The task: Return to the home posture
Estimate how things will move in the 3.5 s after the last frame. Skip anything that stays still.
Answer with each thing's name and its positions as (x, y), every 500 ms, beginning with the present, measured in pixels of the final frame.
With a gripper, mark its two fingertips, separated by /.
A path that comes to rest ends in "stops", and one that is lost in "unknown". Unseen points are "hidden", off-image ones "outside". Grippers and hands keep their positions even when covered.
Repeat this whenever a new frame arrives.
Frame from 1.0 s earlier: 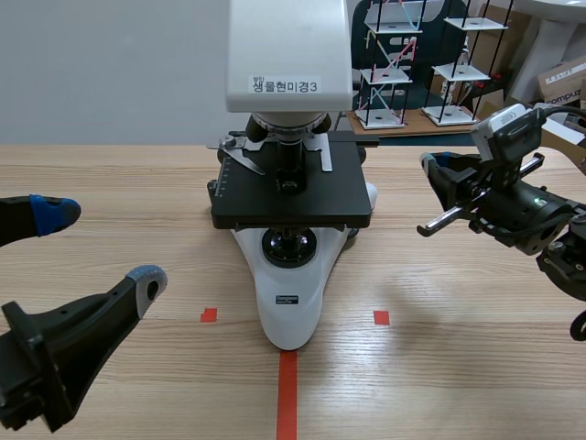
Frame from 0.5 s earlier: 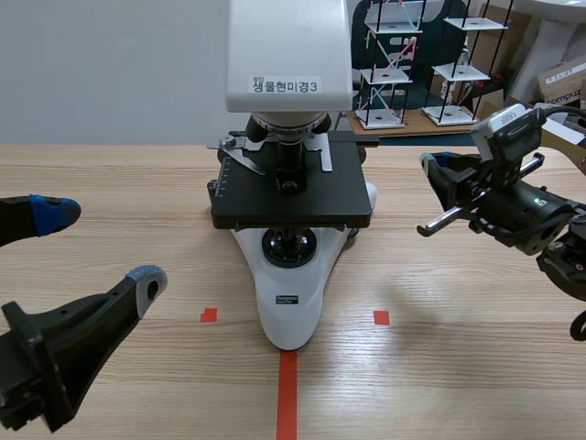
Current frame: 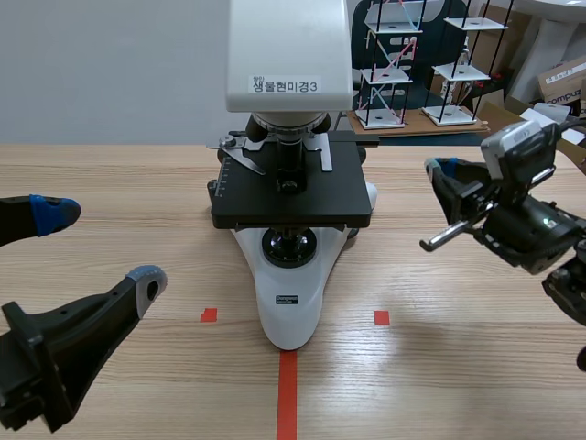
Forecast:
robot's right gripper: (435, 169)/(437, 168) (443, 230)/(501, 200) (448, 302)/(523, 230) (454, 298)/(528, 223) (454, 298)/(528, 223) (454, 298)/(528, 223) (455, 290)/(529, 217) (455, 290)/(529, 217)

